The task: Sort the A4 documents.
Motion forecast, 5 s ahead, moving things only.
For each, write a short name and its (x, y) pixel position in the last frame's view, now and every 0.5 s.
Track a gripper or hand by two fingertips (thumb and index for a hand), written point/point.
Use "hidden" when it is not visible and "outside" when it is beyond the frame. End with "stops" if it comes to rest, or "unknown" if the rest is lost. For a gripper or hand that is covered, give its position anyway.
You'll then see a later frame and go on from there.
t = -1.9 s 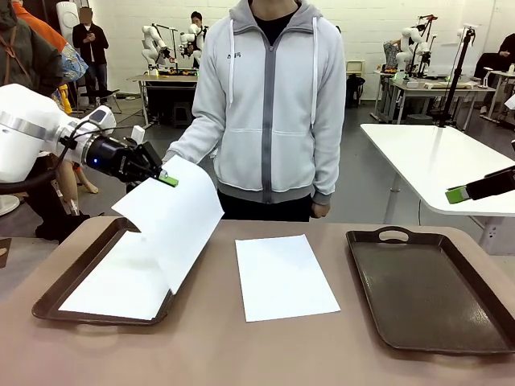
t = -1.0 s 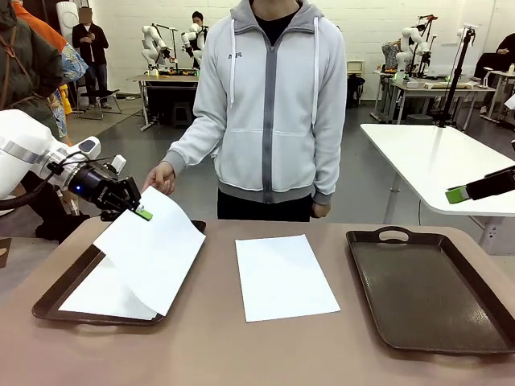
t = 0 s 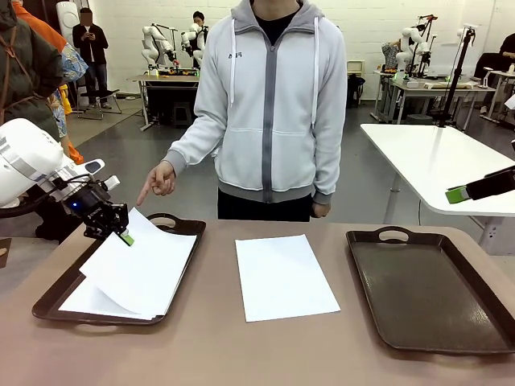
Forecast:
hand on the left: (157, 186)/(138, 204) (157, 186)/(138, 204) (159, 186)/(141, 206) (164, 180)/(148, 198) (176, 185)/(162, 199) (191, 198)/(181, 207) (206, 210)/(200, 214) (212, 216)/(208, 217) stops
robot's left gripper: (130, 245)/(130, 245) (128, 250)/(128, 250) (129, 244)/(115, 251) (124, 233)/(97, 246) (126, 233)/(97, 249) (125, 233)/(95, 248) (125, 233)/(95, 248) (127, 226)/(98, 240) (126, 179)/(101, 188) (106, 162)/(88, 168) (107, 158)/(92, 160)

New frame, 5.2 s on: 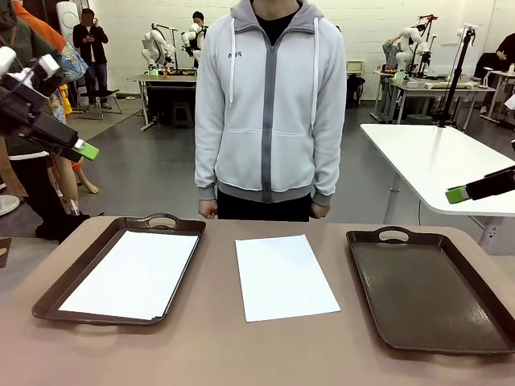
white A4 sheet: (284, 276) (284, 276) (284, 276) (284, 276) (284, 275) (285, 272) (273, 236) (260, 200) (257, 204) (262, 205) (273, 205)
hand on the left: (212, 216)/(208, 217) (212, 216)/(208, 217) (213, 215)/(208, 217) (217, 209)/(211, 214) (225, 211)/(219, 217) (238, 230)/(233, 235) (241, 209)/(234, 214) (234, 186)/(226, 190) (225, 189)/(219, 192) (227, 188)/(220, 192) (236, 188)/(229, 192)
hand on the right: (311, 216)/(315, 218) (311, 216)/(315, 218) (311, 215)/(316, 218) (310, 214)/(316, 217) (304, 219)/(313, 223) (293, 235)/(307, 238) (298, 216)/(310, 218) (295, 187)/(308, 192) (289, 189)/(302, 193) (291, 189)/(304, 193) (300, 190)/(312, 194)
robot's left gripper: (92, 155)/(80, 160) (85, 165)/(75, 170) stops

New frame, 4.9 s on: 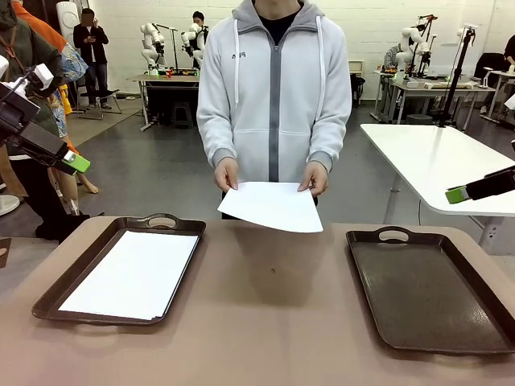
white A4 sheet: (272, 206) (275, 200) (270, 201) (257, 203) (251, 203) (250, 198) (251, 194) (259, 192) (267, 190) stops
hand on the left: (236, 188)/(229, 192) (236, 187)/(229, 191) (228, 190)/(221, 193) (219, 192)/(211, 194) (218, 192)/(210, 194) (222, 187)/(214, 189) (226, 182)/(218, 185) (232, 181)/(224, 184) (237, 180)/(229, 183) stops
hand on the right: (299, 190)/(311, 194) (300, 191)/(312, 195) (303, 187)/(311, 197) (372, 212)/(398, 223) (391, 216)/(422, 232) (393, 216)/(423, 233) (394, 217)/(422, 234) (398, 217)/(426, 234) (398, 218)/(425, 235) (396, 219)/(423, 236) (395, 219)/(421, 236)
robot's right gripper: (474, 191)/(448, 198) (474, 191)/(448, 198) (474, 191)/(448, 198) (474, 191)/(448, 198) (474, 191)/(448, 198) (474, 191)/(448, 198) (460, 206)/(437, 210) (407, 217)/(391, 206) (360, 217)/(354, 186) (323, 228)/(316, 194) (308, 220)/(303, 185)

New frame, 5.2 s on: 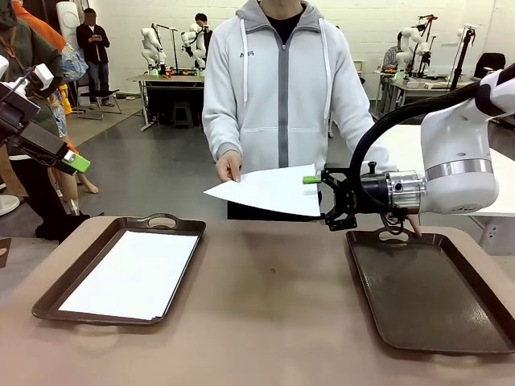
white A4 sheet: (271, 191) (272, 194) (271, 193) (271, 195) (272, 200) (276, 209) (279, 212) (281, 212) (280, 212) (306, 207) (355, 226)
hand on the left: (238, 181)/(230, 184) (239, 183)/(231, 186) (237, 183)/(229, 186) (237, 182)/(229, 186) (238, 189)/(234, 193) (240, 200)/(243, 206) (224, 213)/(220, 216) stops
hand on the right: (394, 220)/(420, 236) (394, 220)/(420, 236) (394, 220)/(420, 236) (393, 220)/(419, 236) (392, 220)/(417, 237) (390, 222)/(415, 239) (389, 221)/(414, 239) (390, 218)/(416, 234) (388, 216)/(414, 232) stops
robot's right gripper: (306, 218)/(302, 182) (301, 212)/(299, 179) (296, 204)/(295, 186) (296, 196)/(296, 195) (296, 196)/(296, 196) (295, 195)/(295, 195) (295, 195)/(295, 195) (295, 195)/(295, 195) (295, 195)/(295, 195) (317, 189)/(317, 189) (366, 199)/(366, 199)

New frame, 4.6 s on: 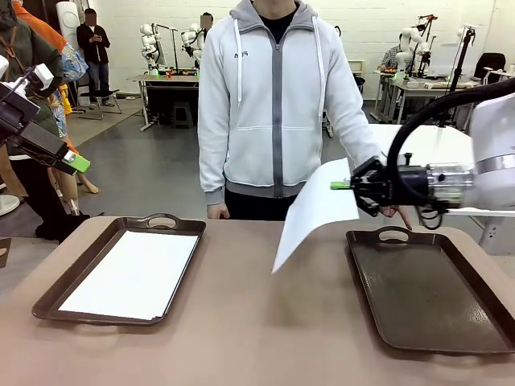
white A4 sheet: (312, 206) (366, 231) (382, 254) (394, 269) (404, 271) (415, 277) (419, 281) (421, 282) (420, 284) stops
hand on the right: (386, 214)/(410, 230) (387, 212)/(412, 228) (387, 212)/(413, 229) (388, 213)/(415, 230) (390, 215)/(417, 230) (390, 215)/(418, 230) (390, 214)/(418, 230) (391, 214)/(418, 230) (391, 209)/(417, 226) (366, 212)/(382, 221) (334, 217)/(342, 221)
robot's right gripper: (328, 188)/(328, 188) (375, 204)/(375, 204) (394, 235)/(394, 235) (412, 249)/(412, 249) (424, 259)/(424, 259) (435, 259)/(435, 259) (440, 270)/(440, 270) (444, 270)/(440, 267) (453, 274)/(438, 263) (472, 273)/(444, 254) (478, 275)/(448, 255)

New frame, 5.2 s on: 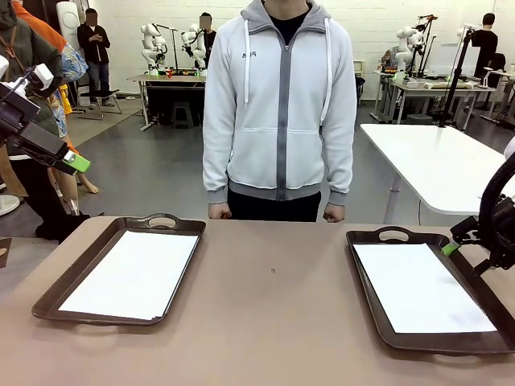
hand on the right: (325, 218)/(331, 221) (316, 215)/(320, 220) stops
robot's right gripper: (478, 275)/(448, 255) (478, 275)/(448, 255) (478, 275)/(448, 255) (477, 274)/(447, 255) (432, 224)/(407, 218) (401, 186)/(388, 190) (415, 189)/(411, 193) (417, 190)/(415, 191) stops

